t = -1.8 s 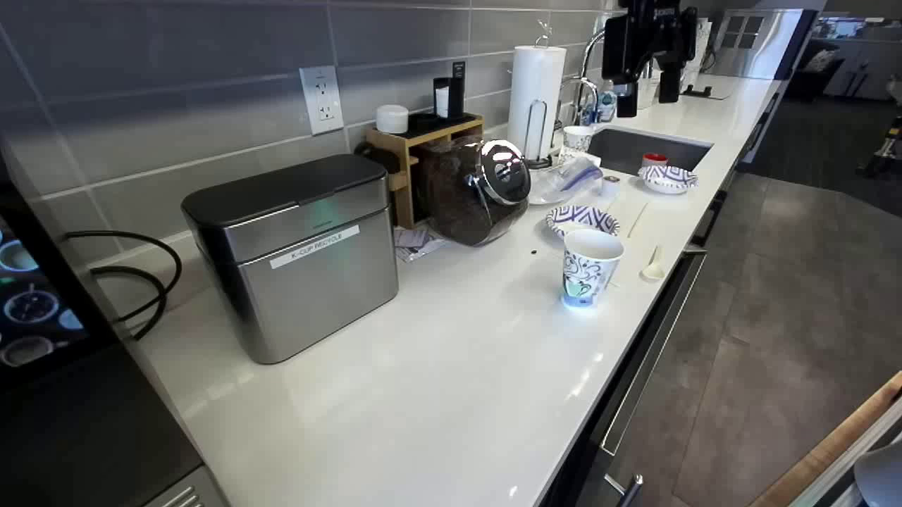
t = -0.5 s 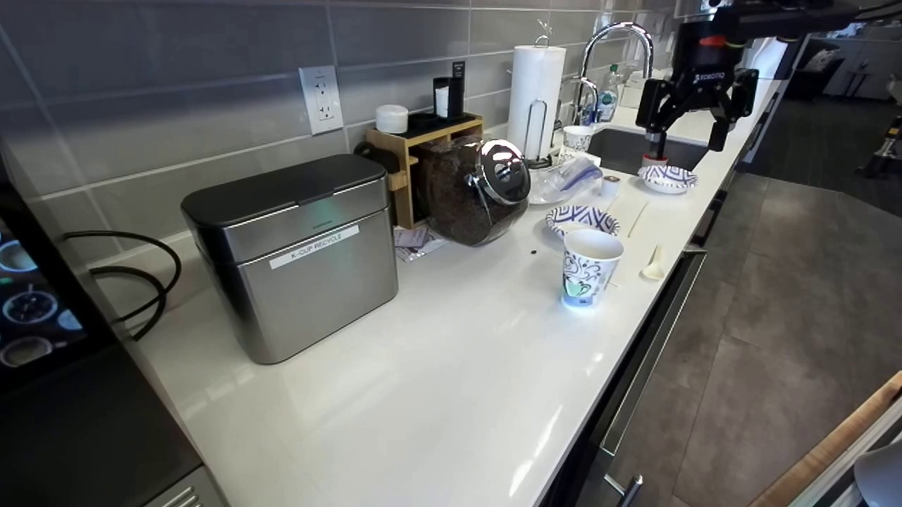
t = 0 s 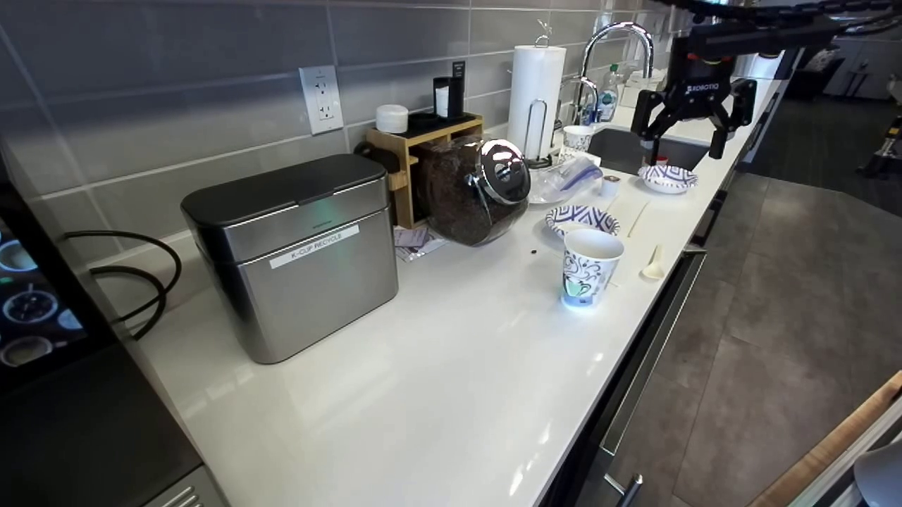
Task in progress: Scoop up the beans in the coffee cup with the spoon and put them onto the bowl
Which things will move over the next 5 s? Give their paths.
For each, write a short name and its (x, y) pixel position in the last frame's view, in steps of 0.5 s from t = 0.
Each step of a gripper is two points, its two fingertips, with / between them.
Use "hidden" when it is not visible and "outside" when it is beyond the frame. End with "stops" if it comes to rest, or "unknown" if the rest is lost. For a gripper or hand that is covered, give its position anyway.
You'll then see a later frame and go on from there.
white plastic spoon: (654, 265) (654, 265) (654, 265) (654, 265) (654, 265) (654, 265) (654, 265) (654, 265) (656, 266) (658, 264) (665, 248)
gripper: (712, 157)/(653, 165) (683, 194)/(629, 188) (683, 221)/(631, 211) (681, 221)/(630, 212) (683, 239)/(633, 229) (684, 251)/(634, 241) (684, 259)/(634, 250) (686, 257)/(637, 248) (670, 260)/(642, 255) (658, 258)/(652, 256) (666, 246)/(659, 245)

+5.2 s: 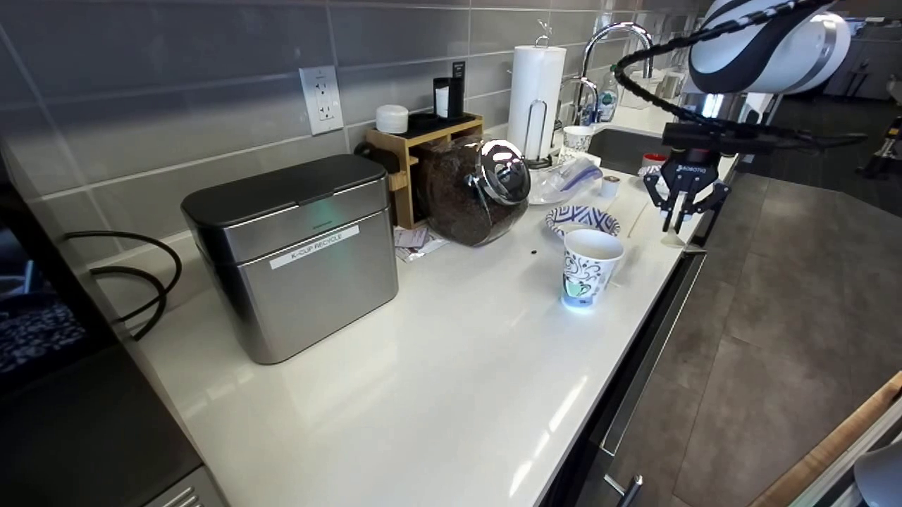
white plastic spoon: (672, 234) (644, 182) (616, 173) (625, 179) (623, 180) (618, 190) (612, 204) (605, 220) (599, 231) hidden hidden
gripper: (674, 232)/(666, 231) (650, 184)/(642, 182) (627, 168)/(619, 165) (634, 169)/(626, 167) (627, 163)/(619, 162) (621, 160)/(612, 159) (627, 161)/(618, 161) (618, 177)/(610, 176) (613, 191)/(605, 190) (610, 200)/(602, 199) (604, 211)/(596, 211)

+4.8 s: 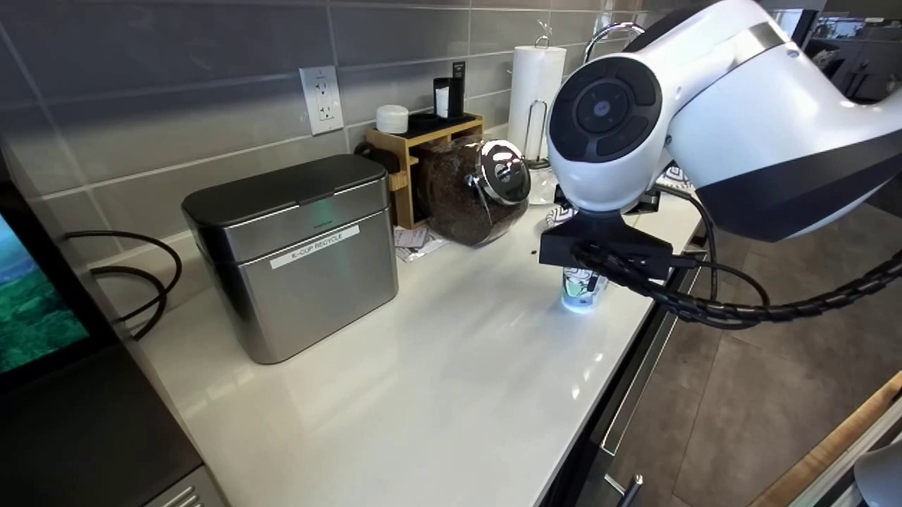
gripper: (606, 208)/(597, 207) (605, 214)/(597, 214) (606, 215)/(597, 215) (597, 226)/(589, 225) (593, 230)/(585, 229) (596, 238)/(588, 237) (593, 240)/(585, 239) (593, 235)/(585, 234) (585, 230)/(577, 229) (587, 217)/(579, 217) (594, 207)/(586, 206)

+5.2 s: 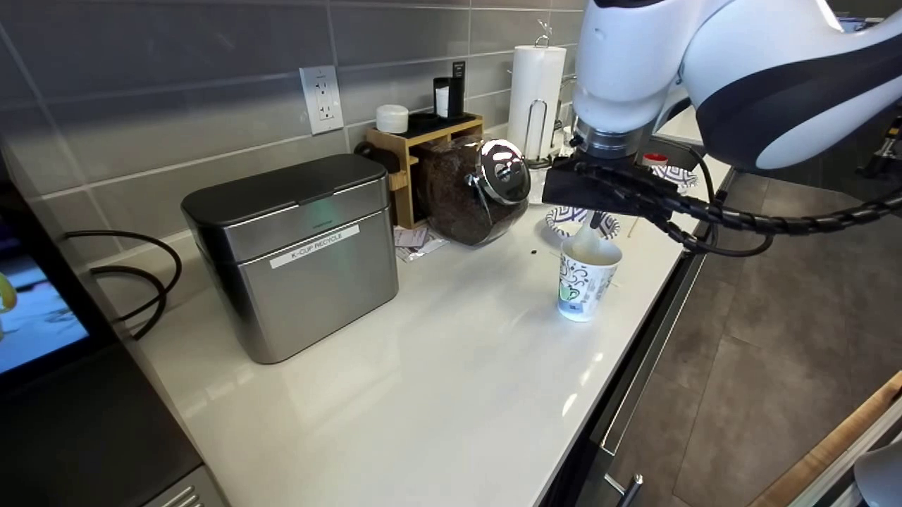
gripper: (594, 202)/(586, 200) (592, 192)/(584, 191) (604, 197)/(595, 197) (610, 195)/(601, 194) (625, 195)/(617, 193) (625, 203)/(616, 201) (609, 213)/(601, 211) (587, 224)/(578, 223) (587, 234)/(579, 233) (601, 234)/(593, 233) (607, 235)/(599, 234)

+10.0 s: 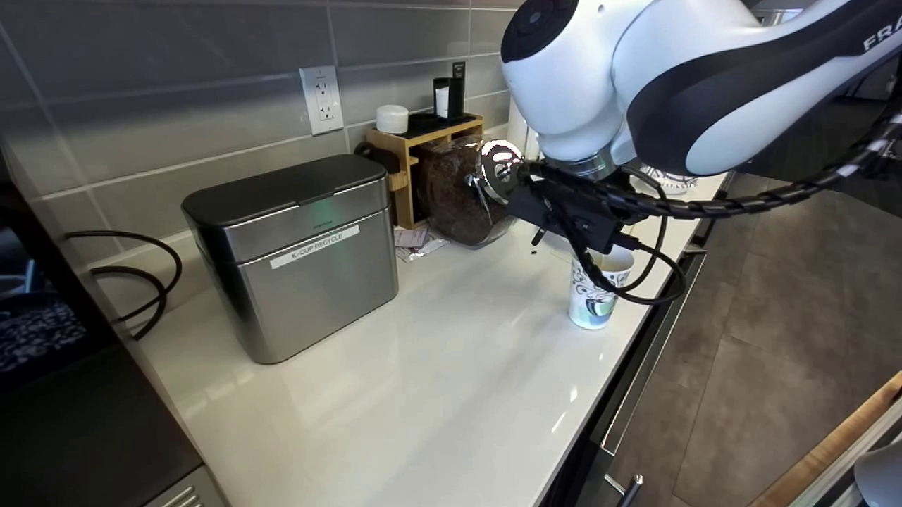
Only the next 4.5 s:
white plastic spoon: hidden (592, 246) (591, 244) (595, 244) (599, 244) (604, 243) (606, 241) (616, 228) (633, 206) (650, 185)
dark coffee beans: hidden hidden (581, 258) (587, 260) hidden (598, 261) (597, 257) (606, 243) (622, 222) (637, 201)
gripper: (617, 223)/(610, 220) (620, 215)/(612, 213) (611, 218)/(603, 215) (617, 217)/(609, 214) (613, 222)/(605, 219) (617, 223)/(610, 220) (622, 219)/(615, 216) (626, 213)/(618, 210) (635, 202)/(627, 199) (657, 181)/(650, 178)

